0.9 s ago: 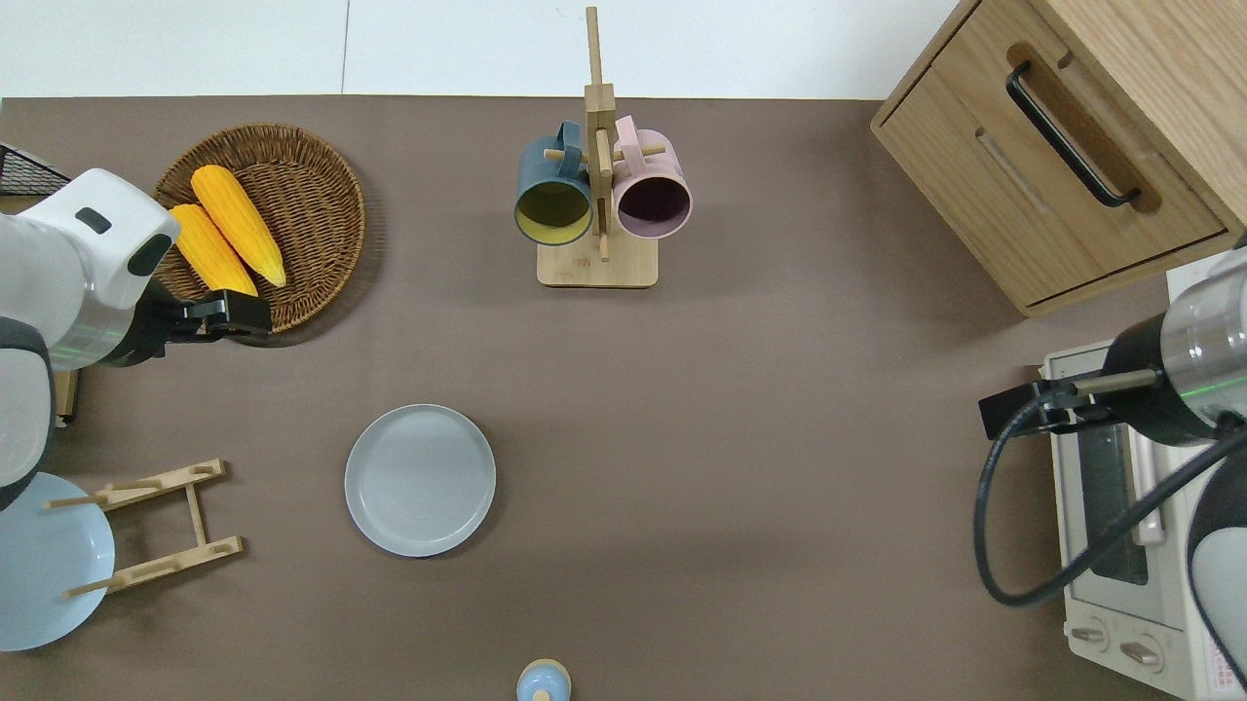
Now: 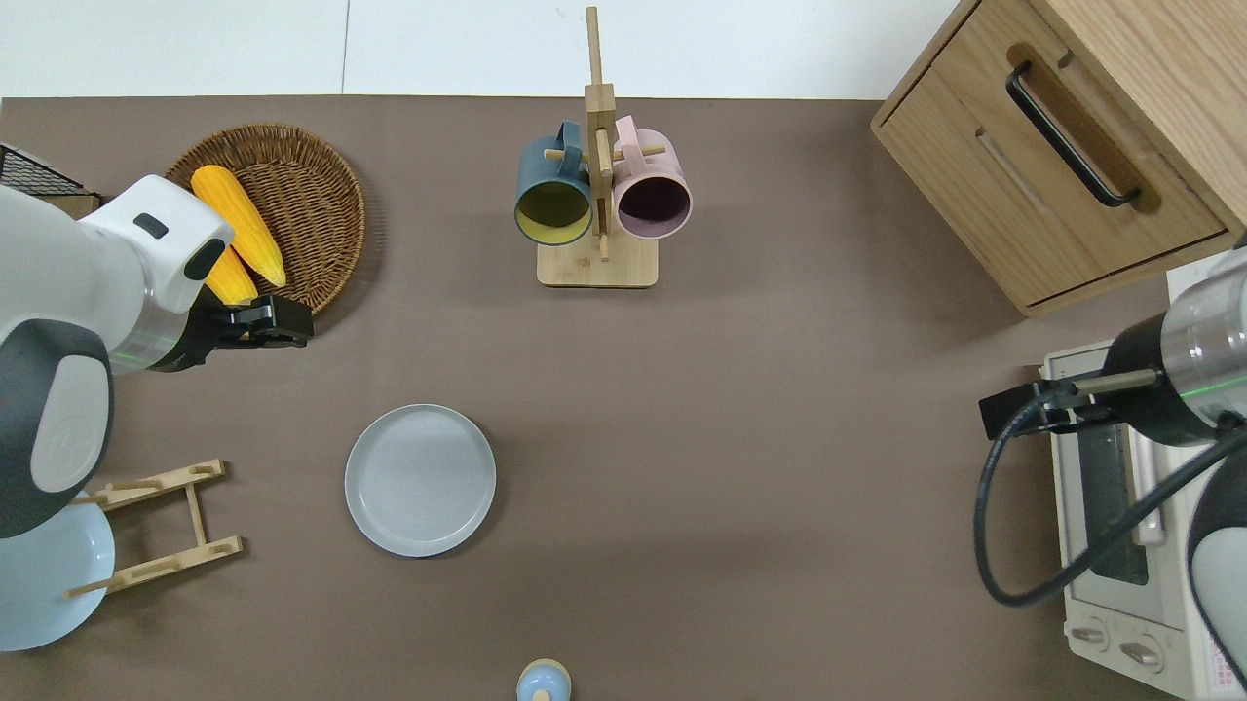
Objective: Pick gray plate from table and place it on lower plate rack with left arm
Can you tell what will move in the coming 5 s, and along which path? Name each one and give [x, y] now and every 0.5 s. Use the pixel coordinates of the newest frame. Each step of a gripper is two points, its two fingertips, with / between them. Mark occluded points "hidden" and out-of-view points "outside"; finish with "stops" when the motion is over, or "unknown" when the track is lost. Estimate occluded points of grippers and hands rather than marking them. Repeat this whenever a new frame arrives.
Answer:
gray plate: [421, 479] [421, 479] [421, 479] [421, 479] [421, 479] [421, 479] [422, 478] [429, 473] [429, 458] [416, 428] [391, 413]
robot's left gripper: [299, 338]/[206, 355] [303, 343]/[211, 359] [328, 367]/[242, 382] [364, 395]/[288, 412] [381, 434]/[309, 450] [389, 448]/[323, 463] [384, 463]/[340, 473] [368, 468]/[359, 470] [361, 465]/[357, 466] [343, 440]/[340, 441] [326, 433]/[323, 433]

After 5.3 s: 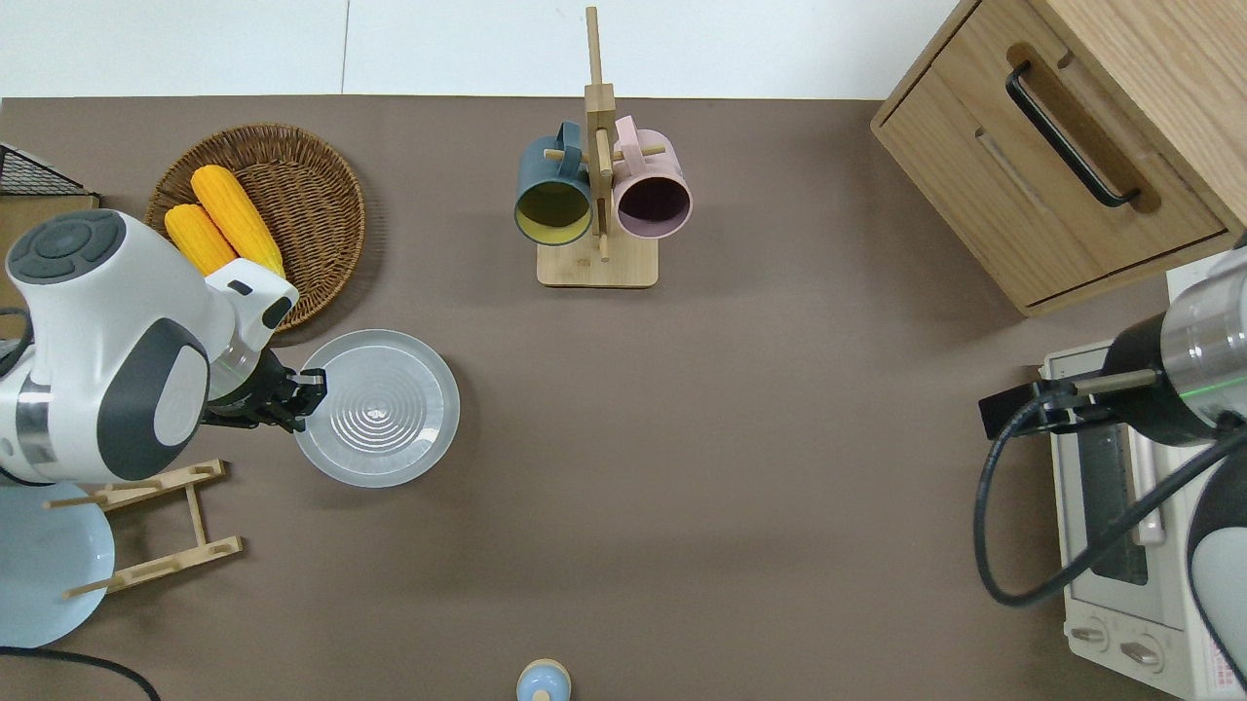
gray plate: [376, 407] [261, 441] [146, 475] [92, 514] [110, 521] [127, 524] [138, 524] stops
robot's left gripper: [300, 425]/[297, 425] [204, 441]/[200, 442] [57, 488]/[52, 489] outside [38, 521]/[34, 521] [55, 521]/[41, 522] [125, 516]/[50, 520] [260, 430]/[180, 454] [317, 354]/[230, 386] [312, 345]/[218, 362] [294, 341]/[200, 343]

